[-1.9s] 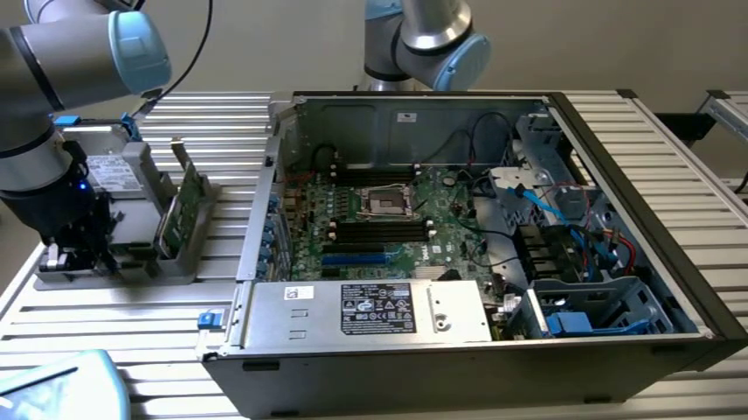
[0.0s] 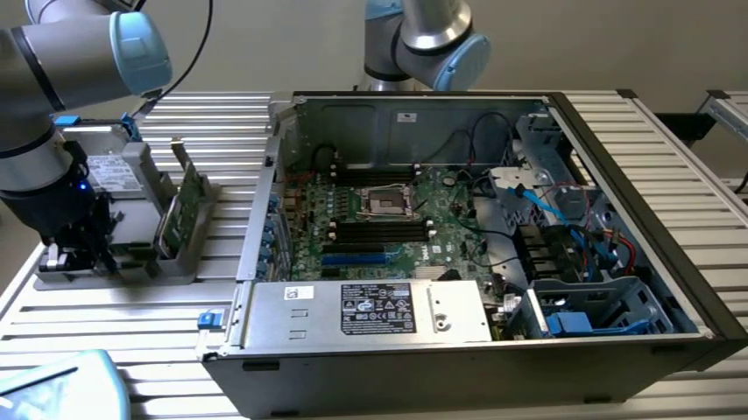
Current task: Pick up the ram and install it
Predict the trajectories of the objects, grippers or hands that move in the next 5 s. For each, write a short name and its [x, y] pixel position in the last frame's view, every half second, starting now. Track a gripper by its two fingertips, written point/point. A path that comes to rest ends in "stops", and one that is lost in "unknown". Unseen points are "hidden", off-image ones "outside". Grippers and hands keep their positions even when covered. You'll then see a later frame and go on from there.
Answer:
green RAM stick: [97, 270] [95, 268] [93, 266] [91, 264] [87, 261] [81, 253] [72, 243] [65, 232] [71, 218] [77, 205] [83, 191]
gripper: [106, 268]/[105, 270] [106, 268]/[105, 270] [104, 266]/[103, 268] [102, 263]/[101, 265] [98, 258]/[97, 260] [92, 251]/[91, 253] [85, 241]/[84, 243] [77, 229]/[76, 231] [80, 217]/[78, 219] [88, 204]/[87, 206] [99, 189]/[97, 191]

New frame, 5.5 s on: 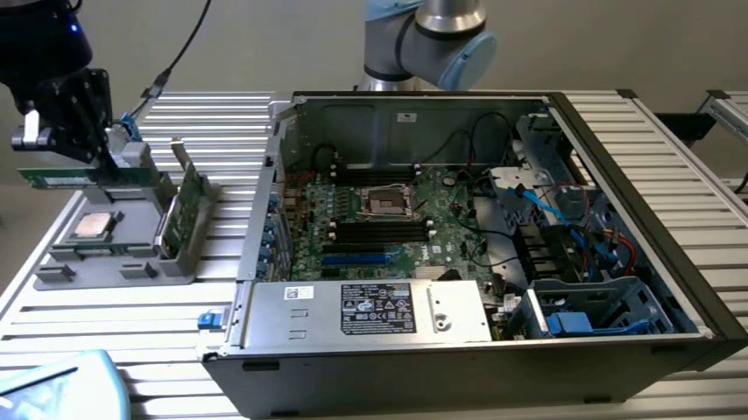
green RAM stick: [89, 177] [93, 166] [98, 155] [100, 147] [105, 143] [121, 140] [140, 139] [162, 140] [184, 141] [207, 141] [231, 139]
gripper: [111, 173]/[110, 176] [122, 158]/[121, 160] [124, 149]/[123, 151] [124, 144]/[122, 146] [131, 139]/[130, 141] [148, 136]/[147, 138] [168, 136]/[167, 138] [189, 138]/[188, 140] [212, 139]/[211, 142] [235, 139]/[235, 141] [260, 137]/[260, 139]

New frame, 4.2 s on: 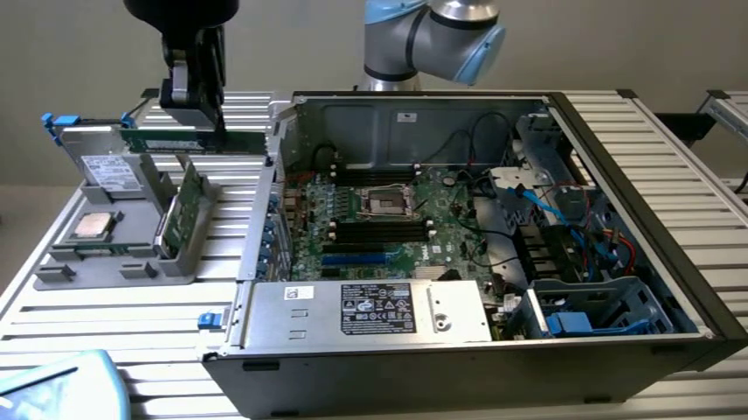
green RAM stick: [193, 141] [216, 141] [242, 138] [270, 135] [293, 133] [317, 131] [341, 131] [365, 131] [375, 133] [385, 135] [395, 138]
gripper: [221, 139]/[221, 142] [246, 138]/[246, 140] [270, 136]/[270, 138] [293, 133]/[293, 136] [315, 131]/[316, 134] [338, 129]/[338, 132] [360, 128]/[361, 130] [383, 128]/[383, 130] [404, 134]/[404, 136] [413, 136]/[414, 138] [411, 135]/[412, 138]

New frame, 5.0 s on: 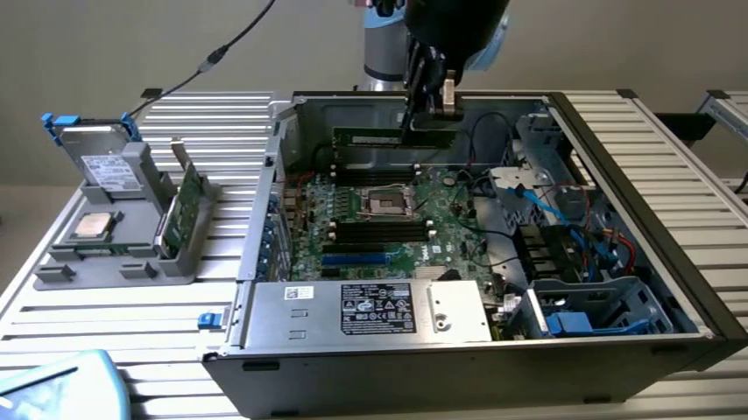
green RAM stick: [395, 138] [394, 141] [393, 145] [393, 148] [393, 150] [393, 154] [394, 159] [394, 164] [394, 168] [394, 173] [394, 178]
gripper: [411, 135]/[412, 138] [410, 136]/[410, 138] [410, 142]/[410, 144] [409, 145]/[410, 147] [409, 146]/[409, 148] [408, 151]/[409, 153] [410, 155]/[410, 157] [410, 160]/[411, 162] [410, 165]/[410, 167] [409, 171]/[410, 172] [409, 176]/[409, 178]

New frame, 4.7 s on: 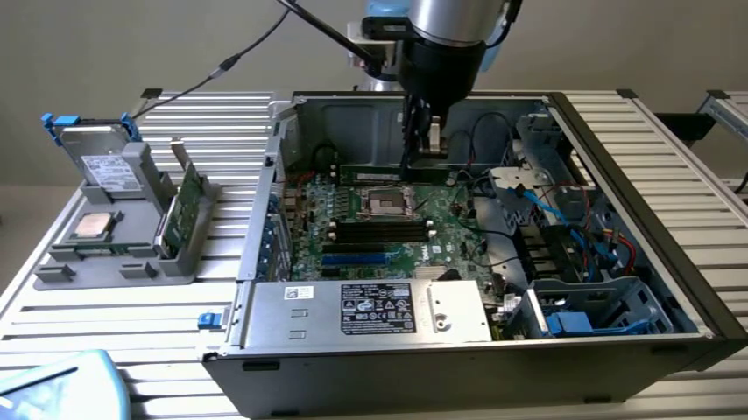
green RAM stick: [394, 175] [394, 179] [393, 183] [393, 188] [391, 191] [389, 194] [388, 197] [386, 200] [385, 204] [384, 209] [383, 213]
gripper: [409, 173]/[409, 174] [408, 178]/[409, 180] [407, 183]/[408, 185] [407, 186]/[407, 188] [405, 188]/[405, 190] [404, 190]/[404, 192] [401, 193]/[402, 195] [399, 196]/[400, 198] [398, 201]/[399, 202] [397, 205]/[398, 207] [397, 210]/[398, 212]

